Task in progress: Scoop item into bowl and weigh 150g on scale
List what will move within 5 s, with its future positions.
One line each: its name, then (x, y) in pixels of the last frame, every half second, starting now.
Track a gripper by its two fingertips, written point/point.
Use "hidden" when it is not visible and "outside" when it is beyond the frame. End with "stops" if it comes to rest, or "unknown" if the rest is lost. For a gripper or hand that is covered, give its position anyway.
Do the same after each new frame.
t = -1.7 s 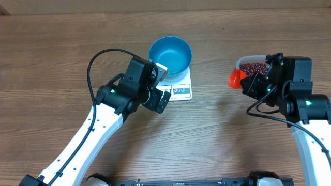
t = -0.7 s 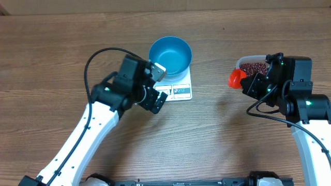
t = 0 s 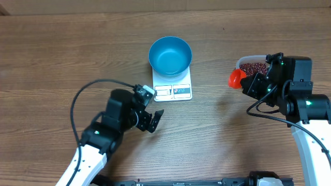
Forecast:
red measuring scoop: (238, 80) (238, 80) (238, 80) (238, 80) (238, 80) (239, 79) (263, 63) (288, 56) (282, 58) (277, 60) (273, 62)
robot's right gripper: (243, 82)/(243, 82) (243, 82)/(243, 82) (242, 82)/(242, 82) (243, 82)/(243, 82) (243, 82)/(243, 82) (243, 81)/(243, 81) (269, 63)/(269, 63) (294, 55)/(294, 55) (286, 59)/(286, 59) (281, 59)/(281, 59) (279, 60)/(279, 60)

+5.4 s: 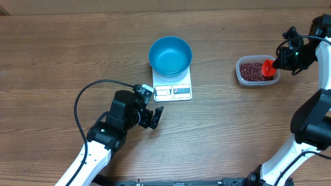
red measuring scoop: (269, 68) (264, 68) (261, 69) (258, 71) (255, 71) (256, 68) (262, 68) (252, 62) (235, 54) (198, 47) (180, 47)
robot's right gripper: (274, 66)/(274, 66) (265, 69)/(265, 69) (256, 74)/(256, 74) (257, 73)/(257, 73) (258, 75)/(258, 75) (262, 72)/(262, 72) (270, 73)/(270, 73) (271, 69)/(271, 69) (243, 63)/(243, 63) (205, 51)/(205, 51) (184, 53)/(184, 53)

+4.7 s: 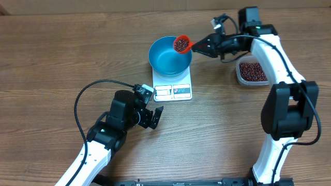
red measuring scoop: (184, 44) (177, 49) (176, 50) hidden hidden (196, 31) (258, 49) (274, 66) (269, 73) hidden hidden
robot's right gripper: (193, 49)/(193, 49) (183, 52)/(183, 52) (180, 55)/(180, 55) (178, 53)/(178, 53) (177, 53)/(177, 53) (201, 40)/(201, 40) (264, 54)/(264, 54) (274, 68)/(274, 68) (271, 73)/(271, 73) (262, 79)/(262, 79) (251, 78)/(251, 78)

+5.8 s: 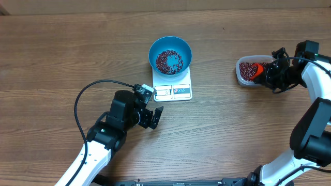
red measuring scoop: (258, 72) (257, 72) (257, 71) (258, 70) (258, 67) (247, 59) (221, 51) (189, 45) (180, 46) (177, 49) hidden
robot's right gripper: (254, 81)/(254, 81) (252, 77)/(252, 77) (250, 76)/(250, 76) (263, 79)/(263, 79) (260, 77)/(260, 77) (255, 69)/(255, 69) (224, 62)/(224, 62) (191, 55)/(191, 55) (179, 60)/(179, 60) stops

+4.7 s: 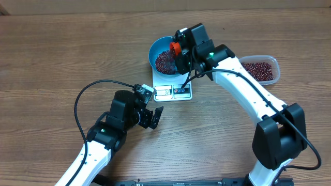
red measuring scoop: (175, 50) hidden hidden hidden (254, 49) hidden hidden hidden hidden (259, 67) (260, 69)
robot's right gripper: (180, 61)/(180, 61) (181, 59)/(181, 59) (180, 57)/(180, 57) (195, 52)/(195, 52) (253, 63)/(253, 63) (259, 75)/(259, 75) (258, 75)/(258, 75) (258, 71)/(258, 71) (258, 68)/(258, 68) (257, 65)/(257, 65) (257, 72)/(257, 72)

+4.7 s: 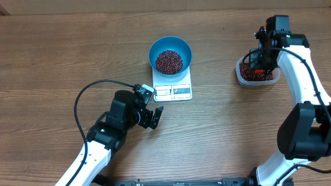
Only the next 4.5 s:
red measuring scoop: (259, 67) (262, 70) (265, 73) (265, 73) (257, 73) (256, 72) (252, 71) (251, 71) (255, 70) (259, 70)
robot's right gripper: (257, 64)/(257, 64) (257, 71)/(257, 71) (267, 69)/(267, 69) (262, 71)/(262, 71) (254, 73)/(254, 73) (256, 71)/(256, 71) (252, 72)/(252, 72) (255, 71)/(255, 71) (261, 71)/(261, 71) (266, 72)/(266, 72)

